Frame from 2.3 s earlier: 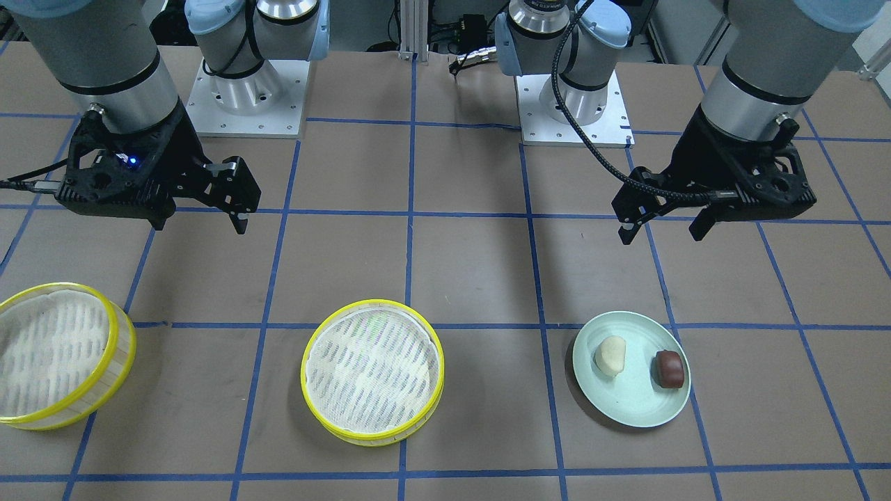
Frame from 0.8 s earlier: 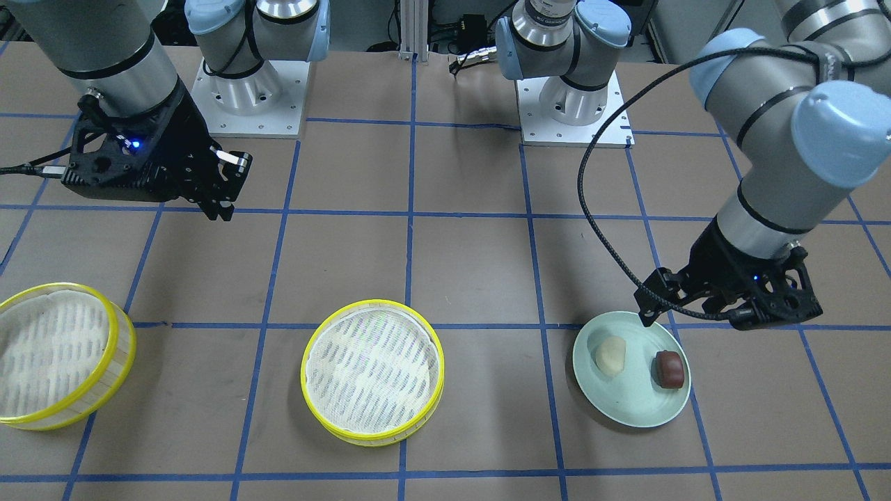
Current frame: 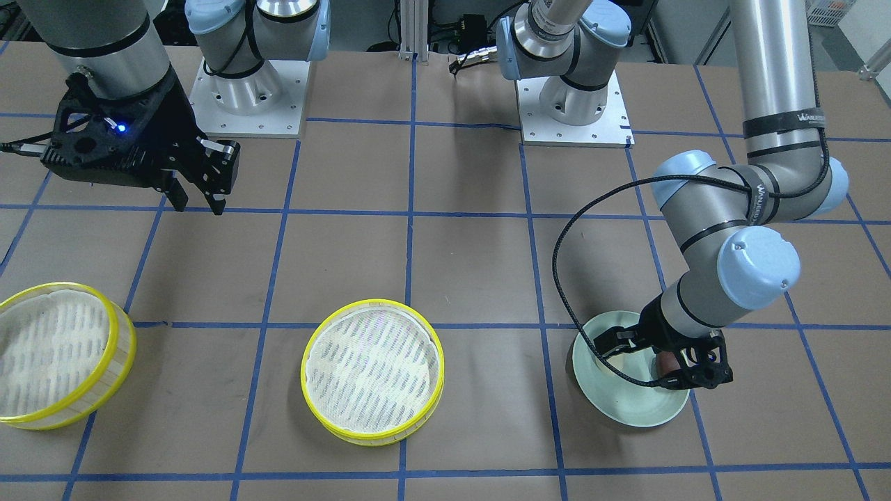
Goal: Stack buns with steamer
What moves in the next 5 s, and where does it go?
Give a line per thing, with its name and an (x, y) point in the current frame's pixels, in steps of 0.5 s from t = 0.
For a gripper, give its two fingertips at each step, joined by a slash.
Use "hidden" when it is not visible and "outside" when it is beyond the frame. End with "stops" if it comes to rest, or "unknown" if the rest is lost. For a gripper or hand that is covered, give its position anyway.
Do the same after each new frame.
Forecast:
white bun: (610, 355) (613, 359) (620, 366) (595, 371) (527, 368) (459, 366) (412, 362) (408, 355) (403, 347) stops
robot's left gripper: (654, 348)/(605, 356) (634, 342)/(591, 349) (617, 354)/(604, 356) (624, 372)/(617, 374) (548, 388)/(543, 390) (422, 381)/(418, 383) (389, 362)/(377, 366) (404, 350)/(358, 366) (474, 366)/(424, 379) (618, 364)/(563, 375) (690, 362)/(633, 365)
robot's right gripper: (216, 209)/(193, 207) (234, 198)/(165, 191) (215, 176)/(196, 174) (204, 170)/(202, 170) (226, 174)/(183, 167) (238, 176)/(167, 166) (235, 180)/(163, 170) (212, 188)/(137, 180) (135, 212)/(59, 207) (38, 298)/outside outside

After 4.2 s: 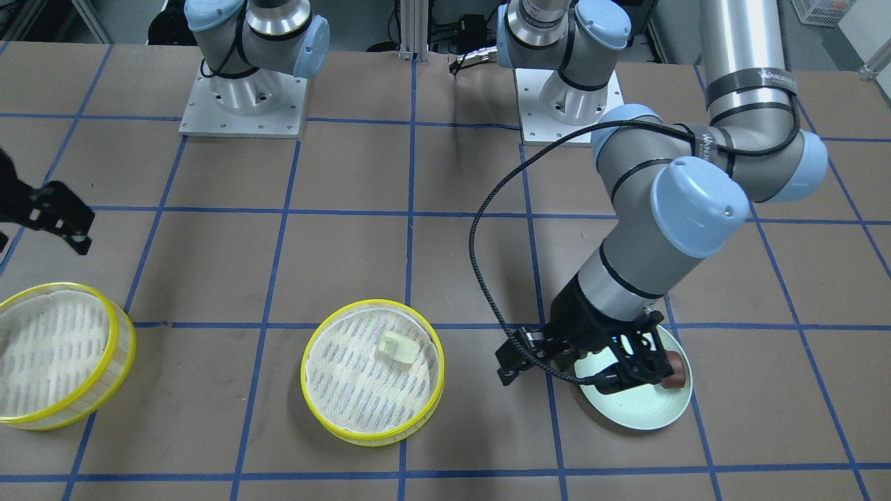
yellow-rimmed steamer tray: (57, 355) (57, 355) (57, 355) (58, 354) (60, 352) (63, 347) (91, 344) (168, 348) (235, 351) (284, 352) (333, 353)
robot's left gripper: (546, 367)/(495, 380) (670, 363)/(613, 370) (692, 364)/(637, 368) (689, 370)/(637, 373) (688, 377)/(642, 380) (674, 385)/(663, 386) (687, 394)/(680, 394) (697, 382)/(692, 383) (693, 367)/(688, 369) (680, 351)/(676, 353) (681, 347)/(676, 349)
robot's right gripper: (90, 245)/(13, 243) (8, 335)/outside outside outside outside outside outside (84, 340)/(78, 340) (231, 328)/(225, 327) (296, 325)/(291, 324) (306, 329)/(301, 327)

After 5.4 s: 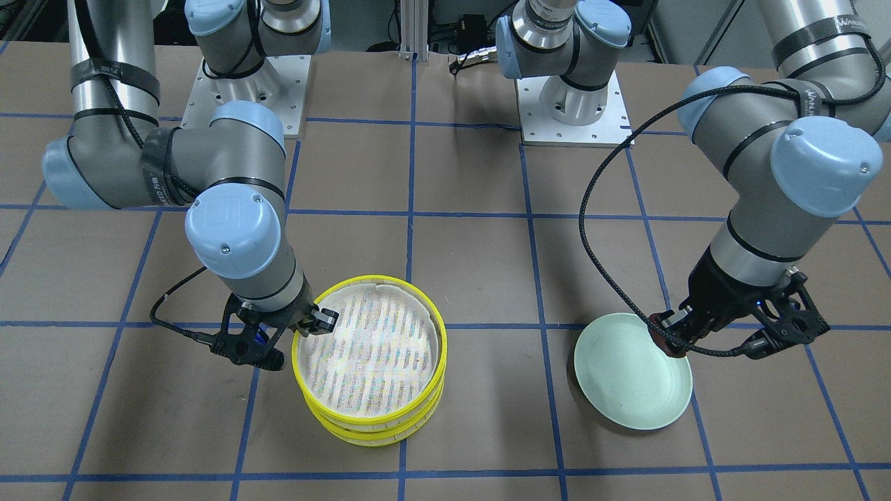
brown bun: (670, 340) (660, 340) (649, 340) (609, 337) (520, 333) (434, 331) (377, 391) (382, 391) (386, 391) stops
robot's left gripper: (679, 347)/(675, 348) (670, 350)/(666, 352) (664, 353)/(660, 355) (628, 352)/(624, 354) (509, 344)/(505, 346) (423, 342)/(416, 345) (432, 350)/(394, 364) (511, 344)/(454, 358) (626, 302)/(564, 312) (680, 253)/(614, 256) (684, 235)/(619, 237)
robot's right gripper: (306, 328)/(302, 326) (306, 333)/(301, 332) (307, 334)/(303, 333) (314, 337)/(285, 329) (290, 267)/(226, 259) (254, 187)/(182, 191) (250, 179)/(178, 184) (249, 179)/(176, 184) (247, 176)/(172, 180) (236, 172)/(159, 173) (237, 177)/(160, 176)

